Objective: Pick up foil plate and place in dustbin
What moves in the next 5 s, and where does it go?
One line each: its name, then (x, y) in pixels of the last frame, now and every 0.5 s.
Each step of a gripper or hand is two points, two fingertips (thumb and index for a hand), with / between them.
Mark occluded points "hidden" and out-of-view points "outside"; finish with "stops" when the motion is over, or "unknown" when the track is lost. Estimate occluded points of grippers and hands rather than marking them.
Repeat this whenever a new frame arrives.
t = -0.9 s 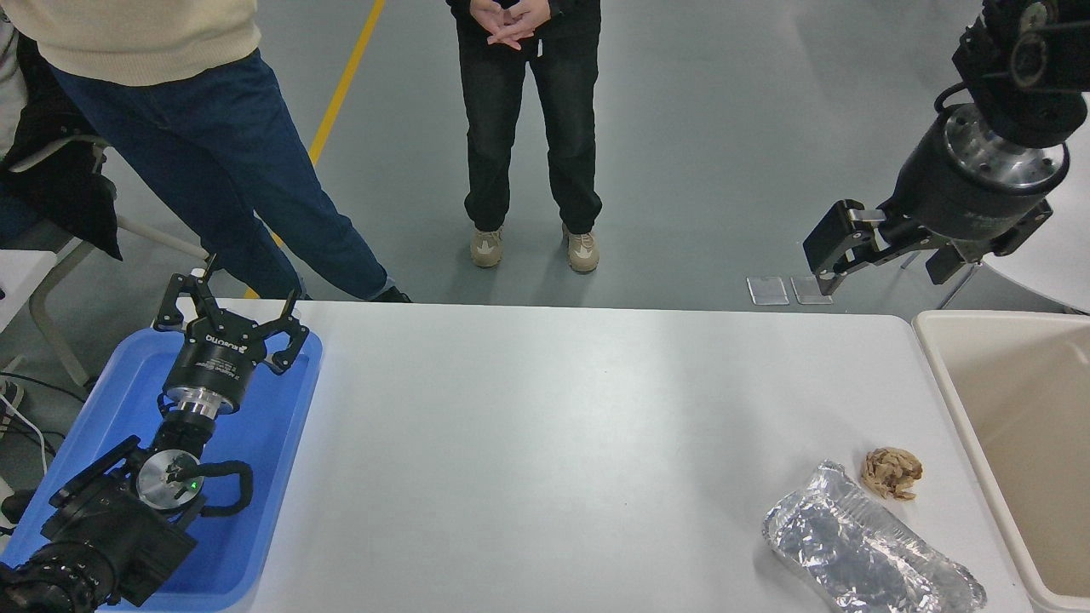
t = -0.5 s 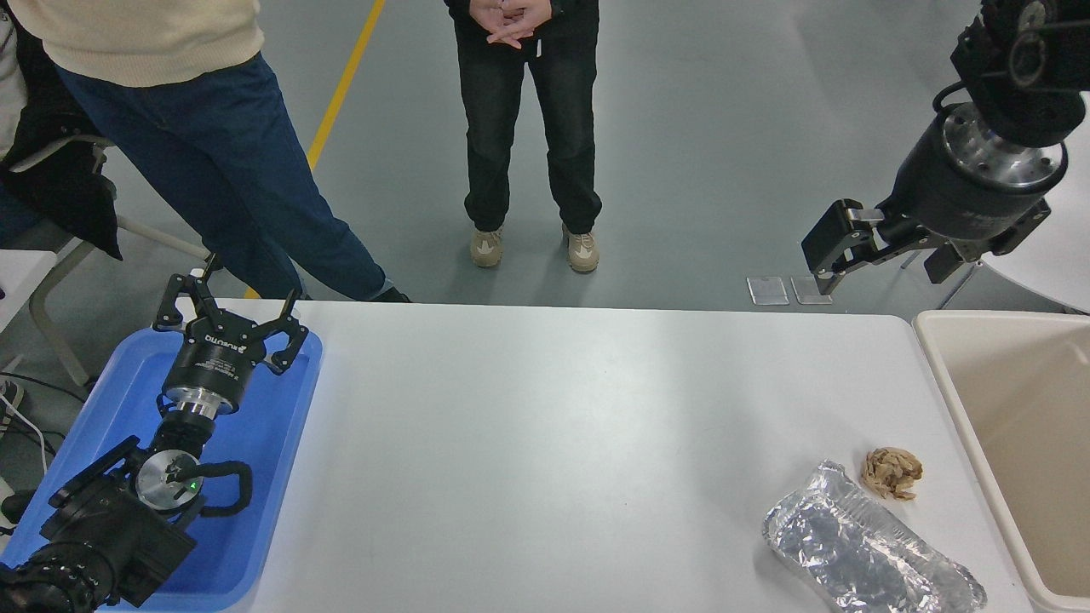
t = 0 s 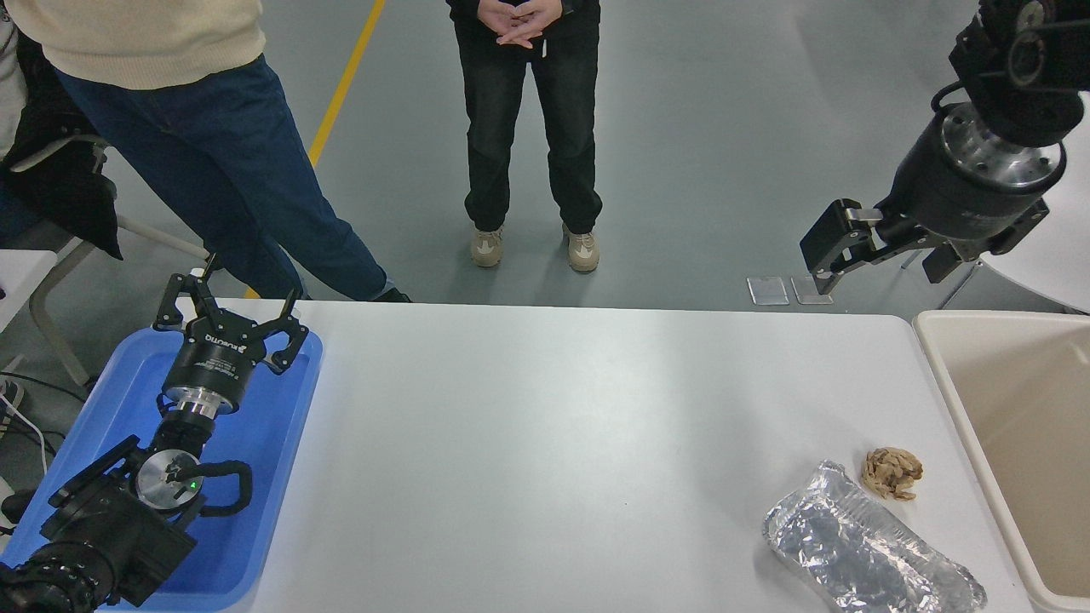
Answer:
foil plate: (869, 547) (869, 547) (869, 547) (869, 547) (869, 547) (869, 547) (870, 546) (879, 542) (867, 533) (835, 522) (845, 448)
crumpled brown paper ball: (891, 472) (891, 472) (891, 472) (891, 472) (891, 472) (891, 472) (891, 472) (892, 472) (920, 460) stops
robot's right gripper: (832, 285)/(935, 273) (839, 296)/(941, 290) (874, 358)/(971, 365) (937, 435)/(1021, 420) (913, 494)/(980, 467) (882, 537)/(942, 511) (874, 546)/(926, 523) (918, 542)/(918, 542) (925, 539)/(925, 539) (892, 537)/(892, 537) (905, 465)/(905, 465)

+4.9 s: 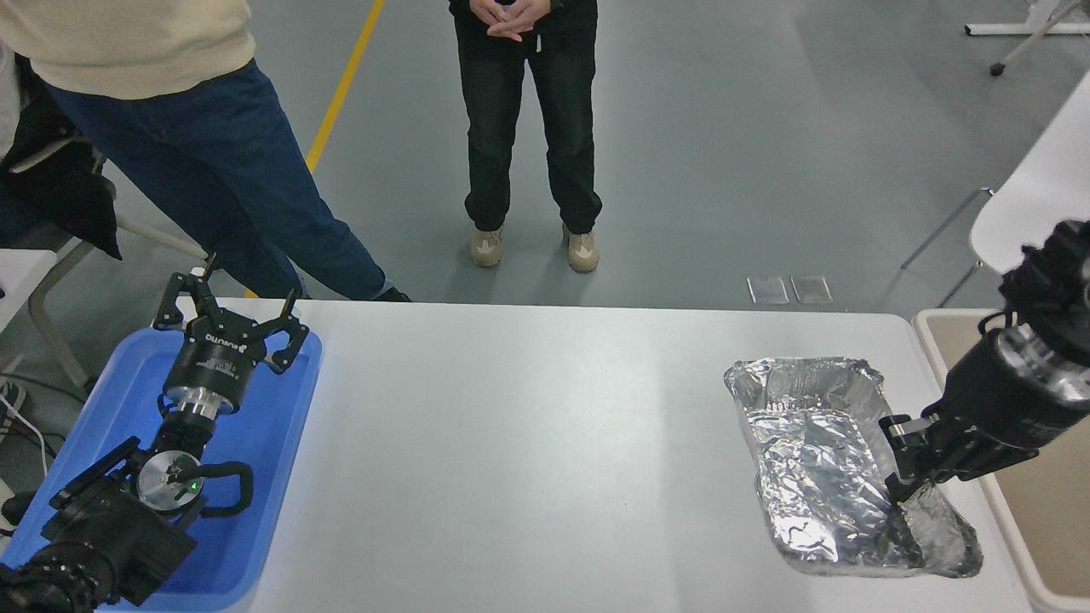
foil plate: (840, 468) (873, 335) (981, 280) (1059, 316) (1080, 373) (1086, 424) (1083, 447) (1073, 454) hidden hidden hidden
left hand: (506, 9)/(519, 37) (509, 9)/(521, 37) (507, 13)/(517, 40) (491, 12)/(500, 41) (515, 15)/(527, 43) (548, 18)/(562, 45) (559, 14)/(570, 42) (547, 15)/(559, 45) (528, 18)/(542, 49) (513, 23)/(526, 48) (513, 26)/(523, 46)
right hand: (508, 5)/(489, 32) (510, 5)/(490, 34) (507, 9)/(486, 37) (494, 9)/(472, 36) (519, 12)/(497, 40) (553, 15)/(530, 43) (563, 12)/(540, 36) (550, 14)/(529, 40) (531, 16)/(512, 47) (517, 18)/(496, 49) (516, 19)/(494, 48)
robot's right gripper: (904, 487)/(904, 487) (942, 357)/(942, 357) (1069, 314)/(1069, 314) outside outside outside outside outside outside outside (1084, 436)/outside

